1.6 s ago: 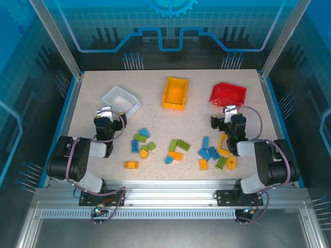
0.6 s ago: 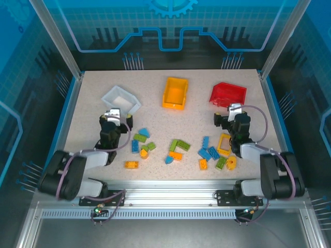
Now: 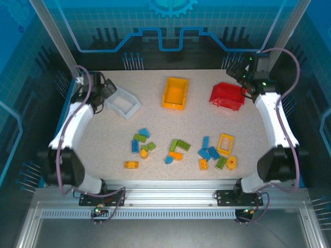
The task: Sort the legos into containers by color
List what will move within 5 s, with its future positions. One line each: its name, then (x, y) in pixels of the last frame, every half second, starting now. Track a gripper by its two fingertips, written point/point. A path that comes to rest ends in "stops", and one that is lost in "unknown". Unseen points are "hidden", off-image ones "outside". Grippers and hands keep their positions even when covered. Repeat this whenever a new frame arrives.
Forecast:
white plastic bin: (121, 103) (123, 102) (127, 100) (136, 96) (142, 93) (146, 92) (149, 93) (156, 97) (151, 98) stops
red plastic bin: (228, 96) (228, 96) (228, 96) (228, 95) (227, 95) (222, 94) (215, 92) (203, 95) (204, 100) stops
robot's left gripper: (94, 98)/(109, 87) (110, 109)/(119, 102) (117, 106)/(120, 104) (127, 96)/(128, 95) (131, 93)/(132, 93) (136, 92)/(137, 91) (138, 93)/(139, 93) (145, 96)/(146, 96) (139, 99)/(142, 99) (136, 99)/(143, 97) (166, 113)/(175, 113)
robot's right gripper: (232, 68)/(245, 77) (221, 90)/(229, 103) (224, 96)/(227, 110) (225, 97)/(227, 109) (227, 92)/(228, 105) (226, 99)/(227, 103) (223, 96)/(224, 97) (211, 95)/(212, 95) (211, 99)/(214, 99) (212, 98)/(222, 99) (229, 123)/(238, 128)

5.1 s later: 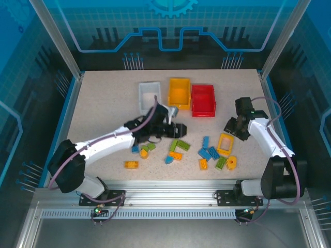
yellow lego window frame: (225, 144) (226, 140) (227, 136) (211, 98) (207, 94) (206, 97) (205, 101) stops
blue rectangular lego brick: (135, 146) hidden hidden (135, 146) (135, 146) (135, 146) (135, 146) (135, 146) (135, 146) (135, 147) (135, 139)
robot's left gripper: (177, 129)/(186, 130) (189, 144)/(197, 145) (188, 142)/(197, 143) (171, 105)/(181, 104) (174, 99)/(183, 97) (170, 102)/(180, 101) (152, 111)/(163, 110) (129, 138)/(139, 134) (129, 147)/(140, 145) (130, 149)/(138, 147) (129, 148)/(134, 147)
robot's right gripper: (229, 130)/(237, 135) (229, 141)/(233, 143) (233, 135)/(234, 136) (215, 89)/(216, 89) (206, 94)/(209, 93) (203, 89)/(209, 89) (210, 85)/(214, 85) (167, 136)/(175, 132) (157, 146)/(166, 140) stops

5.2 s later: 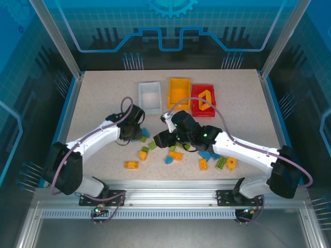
blue rectangular lego brick: (134, 136) (142, 114) (148, 97) (149, 99) stops
green rectangular lego brick: (183, 145) (183, 145) (183, 145) (183, 145) (183, 145) (183, 145) (184, 145) (185, 138) (183, 118) (180, 98) (180, 99)
robot's left gripper: (131, 136)/(136, 135) (145, 97)/(150, 96) (145, 99)/(152, 98) (145, 90)/(152, 89) (149, 108)/(157, 108) (143, 129)/(150, 128) (144, 129)/(152, 127) (148, 126)/(156, 124) (151, 108)/(159, 105) (154, 107)/(162, 104) (140, 125)/(150, 122)
robot's right gripper: (155, 138)/(164, 133) (162, 103)/(172, 102) (170, 103)/(180, 103) (185, 107)/(195, 108) (181, 129)/(192, 126) (180, 149)/(190, 142) (181, 146)/(189, 141) (182, 135)/(187, 133) (175, 96)/(180, 96) (175, 95)/(183, 95) (169, 94)/(178, 93)

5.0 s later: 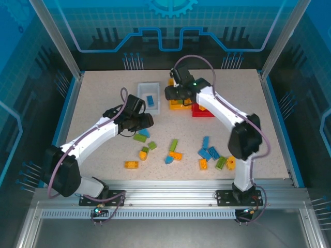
light blue curved lego: (144, 133) (144, 133) (144, 133) (145, 133) (146, 122) (148, 108) (150, 94) stops
robot's left gripper: (140, 125)/(150, 122) (136, 134)/(148, 130) (137, 133)/(147, 130) (139, 132)/(146, 130) (142, 120)/(149, 118) (145, 92)/(151, 90) (145, 92)/(151, 90) (144, 92)/(154, 91) (157, 94)/(167, 92) (182, 134)/(192, 134) (183, 132)/(193, 132)
robot's right gripper: (169, 94)/(177, 93) (162, 134)/(172, 129) (160, 134)/(170, 130) (161, 135)/(170, 131) (163, 128)/(172, 125) (165, 107)/(175, 106) (157, 104)/(166, 104) (154, 105)/(164, 103) (222, 132)/(232, 140) (224, 152)/(234, 162) (227, 150)/(237, 161)

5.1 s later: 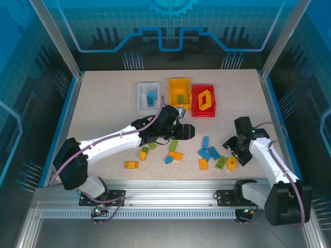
yellow rounded lego piece: (232, 163) (231, 164) (226, 153) (222, 146) (223, 147) (218, 137) (203, 99) (201, 94) (201, 101) stops
green rectangular lego brick: (221, 163) (221, 163) (218, 158) (215, 155) stops
blue rectangular lego brick: (214, 153) (214, 153) (208, 150) (204, 147) stops
robot's left gripper: (183, 132)/(193, 132) (185, 134)/(195, 135) (185, 134)/(195, 135) (185, 134)/(195, 134) (185, 134)/(195, 134) (181, 129)/(191, 128) (178, 94)/(187, 92) (181, 93)/(191, 91) (180, 95)/(189, 94) (160, 118)/(170, 116) (159, 137)/(169, 137)
robot's right gripper: (228, 149)/(239, 160) (225, 154)/(236, 167) (220, 145)/(227, 156) (219, 141)/(228, 153) (219, 143)/(227, 155) (214, 132)/(222, 140) (199, 94)/(207, 101) (196, 89)/(205, 98) (197, 82)/(206, 92) (196, 101)/(208, 106) (183, 138)/(195, 136)

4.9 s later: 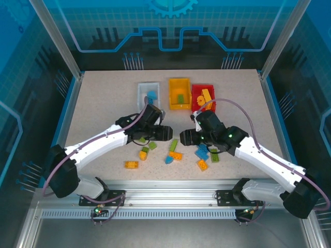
green rectangular lego brick: (140, 138) hidden (140, 138) (140, 138) (150, 127) (163, 113) (176, 99) (180, 98) stops
robot's left gripper: (160, 134)/(170, 135) (146, 144)/(158, 143) (134, 138)/(145, 130) (136, 142)/(143, 133) (137, 142)/(141, 137) (155, 115)/(160, 111) (174, 95)/(179, 93) (174, 94)/(183, 93) (175, 86)/(184, 84) (149, 109)/(159, 107) (114, 129)/(124, 125)
robot's right gripper: (182, 136)/(194, 134) (185, 144)/(197, 141) (173, 140)/(185, 135) (166, 137)/(177, 131) (165, 136)/(176, 130) (182, 108)/(194, 108) (190, 90)/(201, 95) (190, 90)/(201, 95) (192, 95)/(203, 98) (185, 119)/(198, 117) (148, 161)/(159, 150)

